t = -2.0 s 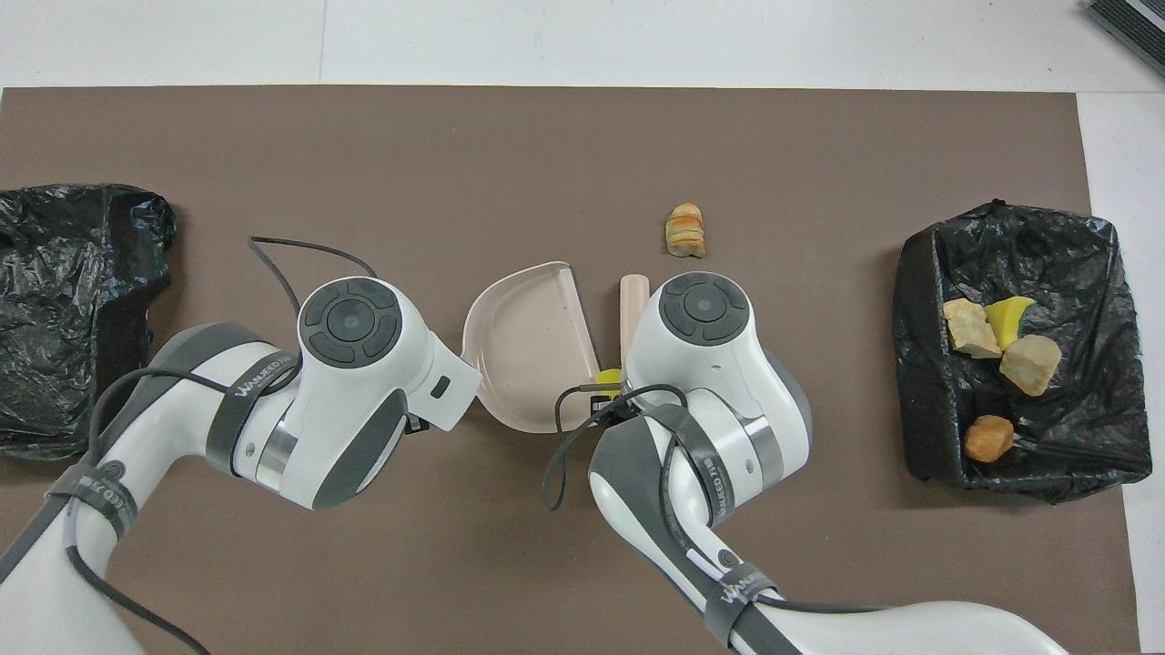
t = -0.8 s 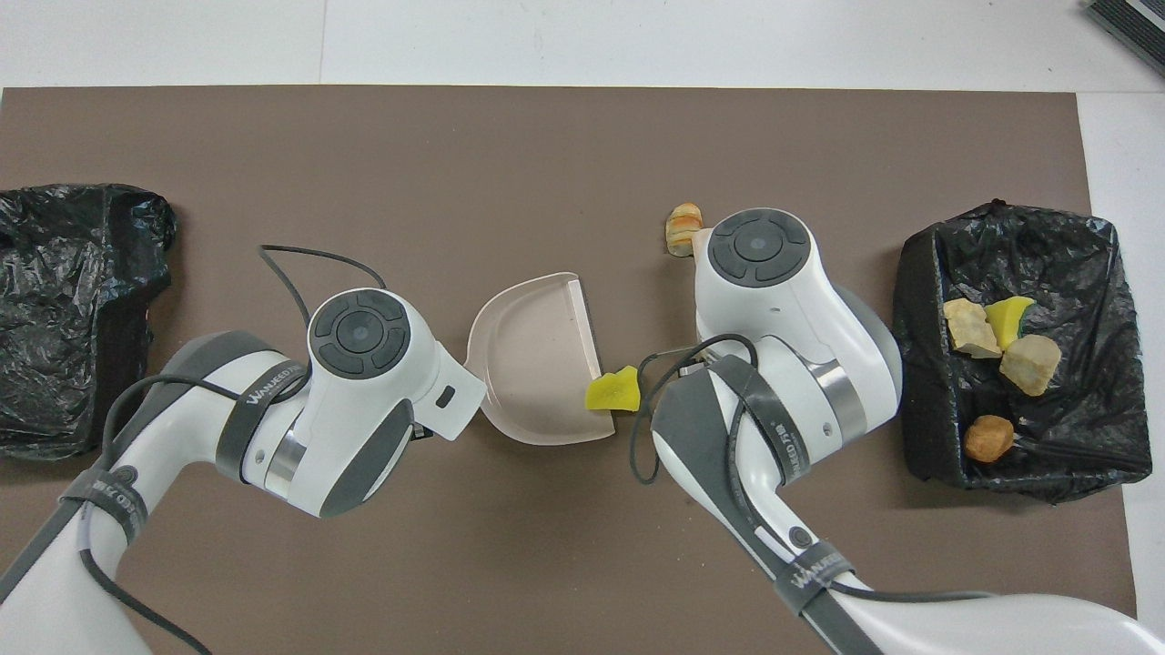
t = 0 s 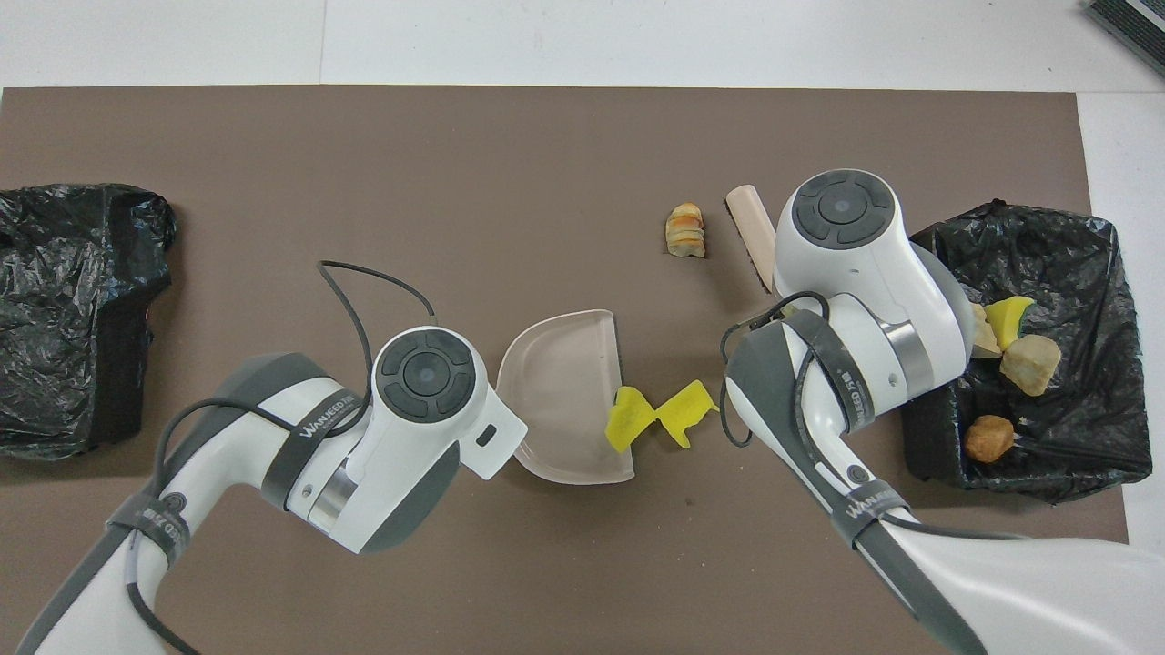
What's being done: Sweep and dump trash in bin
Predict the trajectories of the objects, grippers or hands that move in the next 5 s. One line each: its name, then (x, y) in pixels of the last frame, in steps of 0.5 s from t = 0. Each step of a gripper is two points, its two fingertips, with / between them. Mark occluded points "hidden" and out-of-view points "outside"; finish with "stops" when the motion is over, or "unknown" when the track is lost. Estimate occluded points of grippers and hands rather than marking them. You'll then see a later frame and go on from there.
beige dustpan: (548, 400) (553, 420) (533, 420) (530, 420) (523, 426) (526, 434) (535, 444) stops
beige hand brush: (777, 286) (750, 248) (681, 306) (649, 342) (609, 435) (670, 472) (780, 483) (788, 476) (716, 481) (613, 494) (607, 486)
striped croissant piece: (684, 231) (684, 231) (639, 283) (609, 323) (550, 411) (531, 436) (538, 447) stops
yellow sponge piece: (628, 418) (630, 437) (603, 413) (599, 409) (572, 448) (564, 475) (572, 489) (573, 495) (573, 495) (565, 495) (553, 495)
yellow and green sponge piece: (686, 411) (692, 417) hidden hidden hidden hidden (723, 404) (725, 394) (661, 386) (573, 377) (546, 391)
robot's left gripper: (457, 440)/(455, 416) (435, 471)/(427, 449) (432, 488)/(420, 467) (430, 491)/(418, 470) (425, 497)/(414, 476) (427, 499)/(417, 477) (432, 493)/(426, 470) stops
robot's right gripper: (792, 294)/(775, 302) (770, 268)/(755, 278) (721, 317)/(707, 328) (657, 433)/(644, 444) (664, 511)/(647, 522) (766, 538)/(746, 545) (821, 529)/(801, 532) (789, 521)/(771, 525) (677, 543)/(659, 547) (611, 549)/(593, 552) (643, 549)/(623, 552)

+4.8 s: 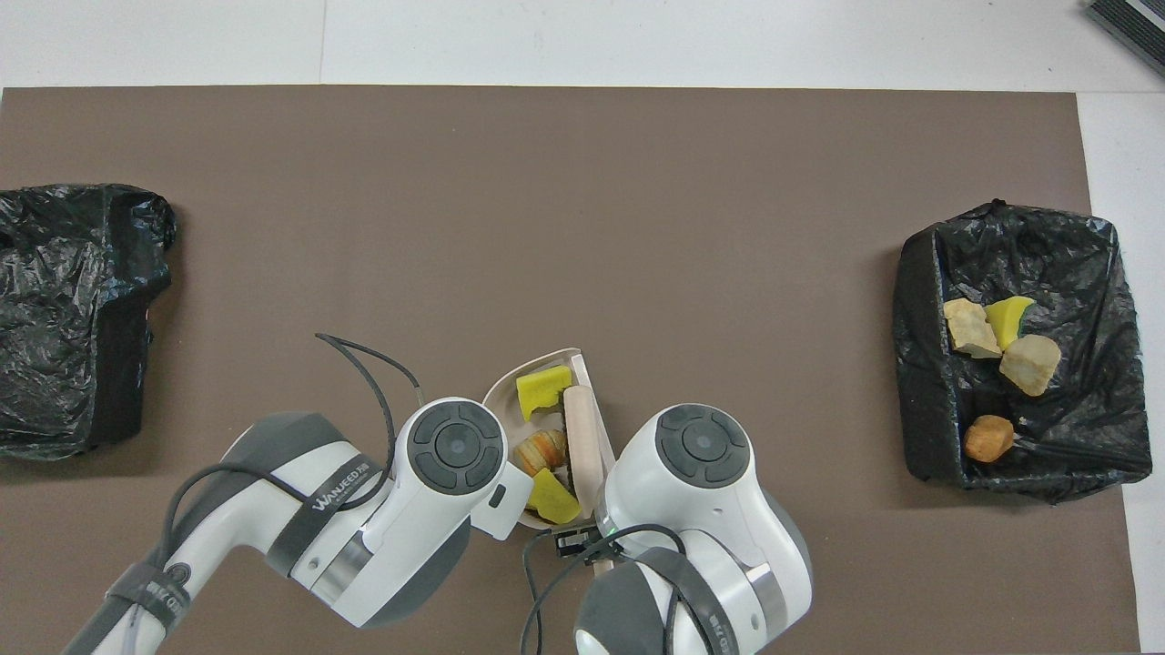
beige dustpan: (539, 448) (539, 448) (523, 446) (481, 421) (412, 375) (290, 289) (85, 233) (66, 233) hidden hidden hidden
beige hand brush: (593, 493) (631, 475) (664, 462) (663, 458) (647, 457) (551, 497) (543, 502) stops
striped croissant piece: (539, 451) (539, 451) (530, 449) (494, 424) (428, 378) (306, 299) (103, 248) (84, 249) hidden hidden hidden
yellow sponge piece: (552, 495) (555, 495) (537, 497) (493, 472) (423, 427) (308, 350) (115, 299) (96, 298) hidden hidden hidden
yellow and green sponge piece: (544, 389) (550, 393) (544, 391) (512, 365) (450, 318) (316, 234) (102, 184) (80, 184) hidden hidden hidden
robot's left gripper: (432, 492)/(426, 469) (432, 492)/(426, 469) (413, 475)/(410, 452) (343, 421)/(343, 397) (241, 352)/(241, 327) (94, 307)/(89, 281) outside outside outside outside outside
robot's right gripper: (630, 556)/(611, 559) (664, 532)/(644, 537) (694, 523)/(672, 527) (688, 516)/(667, 519) (625, 530)/(605, 532) (558, 549)/(540, 550) (565, 542)/(529, 544) (597, 523)/(522, 526) (700, 422)/(617, 442) (825, 322)/(744, 357) (963, 263)/(876, 298)

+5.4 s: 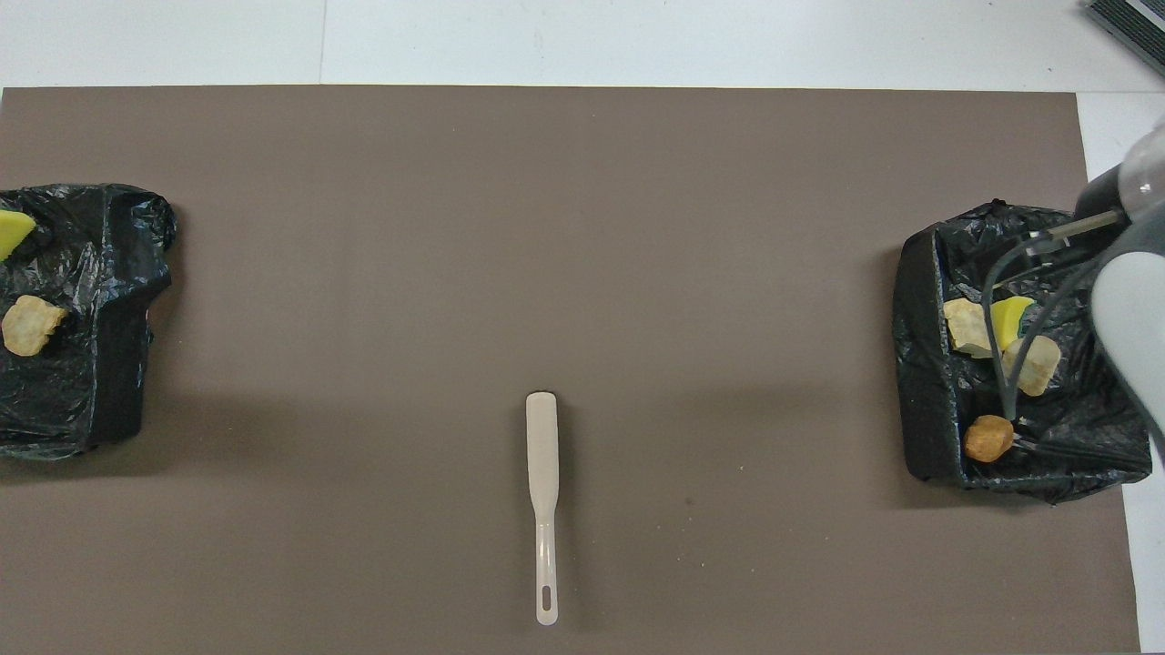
beige dustpan: hidden hidden hidden hidden (4, 237) (18, 226) (163, 204) (310, 190) (443, 201) (512, 211) (544, 214)
robot's left gripper: outside outside outside outside outside outside (127, 289)/(102, 271) (313, 310)/(287, 299) (447, 313)/(422, 311) (520, 311)/(496, 311) (559, 312)/(537, 313)
robot's right gripper: (1103, 250)/(1004, 274) (1143, 251)/(1038, 263) (1119, 268)/(1010, 273) (1083, 290)/(983, 285) stops

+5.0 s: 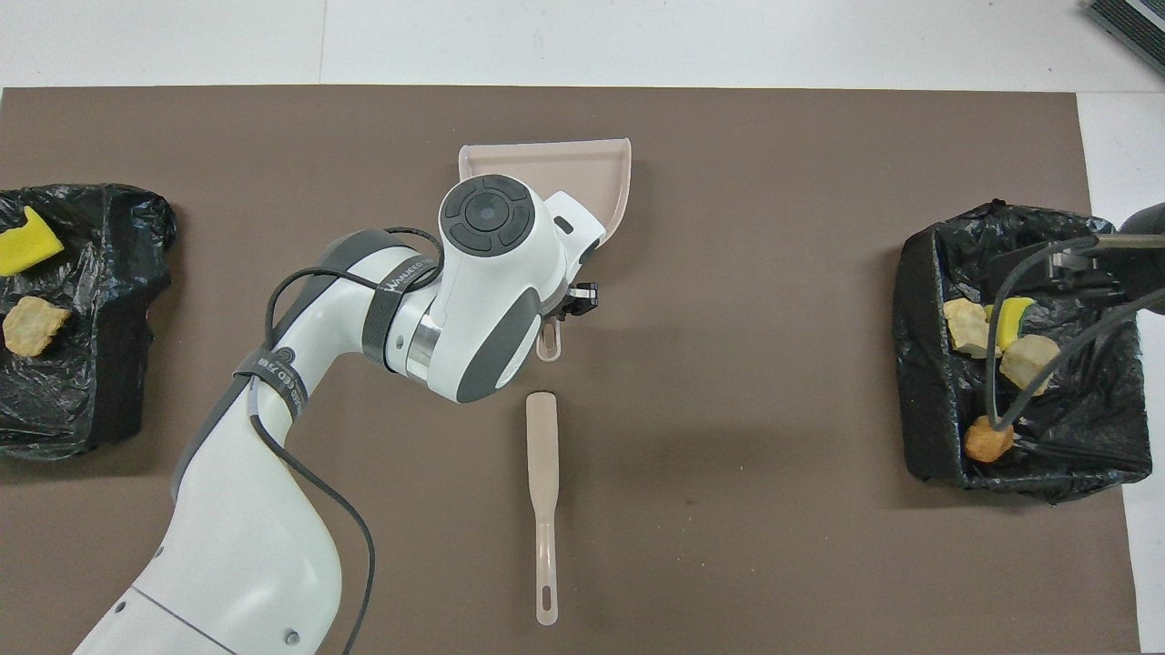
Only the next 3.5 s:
robot's left gripper: (559, 311)/(537, 311) (553, 307)/(531, 308) (546, 284)/(487, 290) (406, 237)/(330, 244) (254, 288)/(162, 291) (214, 343)/(114, 342) (197, 338)/(97, 340) (196, 324)/(96, 325)

